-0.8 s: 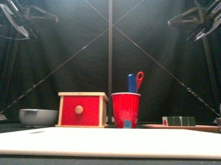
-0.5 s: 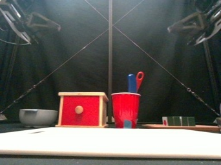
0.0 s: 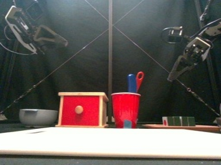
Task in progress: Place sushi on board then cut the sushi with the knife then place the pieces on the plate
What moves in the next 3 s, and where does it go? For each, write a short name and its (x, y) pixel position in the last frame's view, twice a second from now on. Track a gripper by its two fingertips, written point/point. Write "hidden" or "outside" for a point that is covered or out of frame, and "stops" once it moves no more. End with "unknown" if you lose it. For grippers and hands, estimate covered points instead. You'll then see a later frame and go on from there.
green toy sushi roll: (179, 121) (179, 121) (179, 121) (179, 121) (178, 118) (178, 107) (178, 96)
left gripper: (67, 43)/(66, 45) (68, 46)/(66, 48) (68, 48)/(67, 50) stops
right gripper: (170, 80)/(169, 80) (175, 97)/(171, 97) (178, 113)/(173, 112) (179, 120)/(173, 119) (179, 122)/(175, 121) (175, 110)/(176, 109) (170, 97)/(176, 96)

